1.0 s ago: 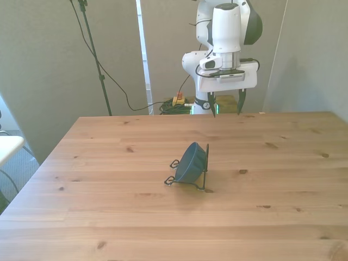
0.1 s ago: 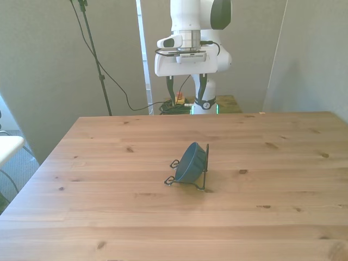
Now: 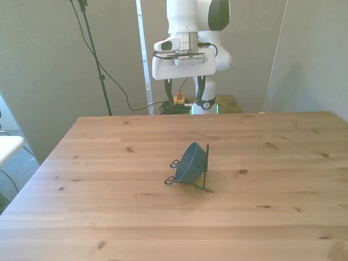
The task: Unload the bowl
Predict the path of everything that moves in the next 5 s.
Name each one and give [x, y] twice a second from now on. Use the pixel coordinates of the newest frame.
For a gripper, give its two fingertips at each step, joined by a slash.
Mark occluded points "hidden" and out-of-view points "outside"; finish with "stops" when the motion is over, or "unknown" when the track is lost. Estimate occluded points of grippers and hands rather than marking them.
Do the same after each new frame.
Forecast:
blue bowl: [191, 163] [191, 163] [191, 163] [191, 163] [191, 163] [191, 164] [190, 165] [184, 158] [187, 137] [193, 135] [198, 138]
gripper: [174, 105]/[197, 103] [171, 129]/[193, 120] [175, 143]/[197, 132] [186, 158]/[207, 147] [186, 148]/[206, 139] [188, 149]/[198, 144] [195, 150]/[197, 149] [196, 144]/[196, 144] [199, 121]/[199, 121] [213, 126]/[213, 126] [213, 131]/[213, 131]

